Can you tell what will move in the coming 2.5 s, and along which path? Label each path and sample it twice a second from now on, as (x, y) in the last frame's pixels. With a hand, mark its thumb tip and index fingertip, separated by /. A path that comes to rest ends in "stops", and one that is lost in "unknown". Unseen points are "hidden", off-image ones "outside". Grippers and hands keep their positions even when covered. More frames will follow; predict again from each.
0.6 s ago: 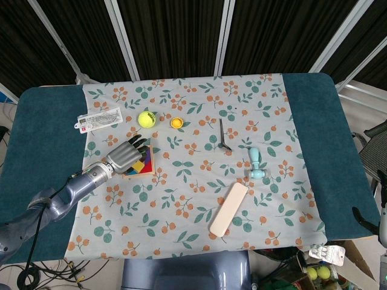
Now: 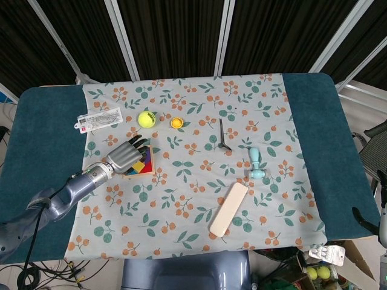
left hand: (128, 172)/(144, 158) (128, 173)/(143, 160) (128, 173)/(143, 160) (128, 173)/(144, 160) (130, 169)/(147, 154) (133, 163)/(149, 146)

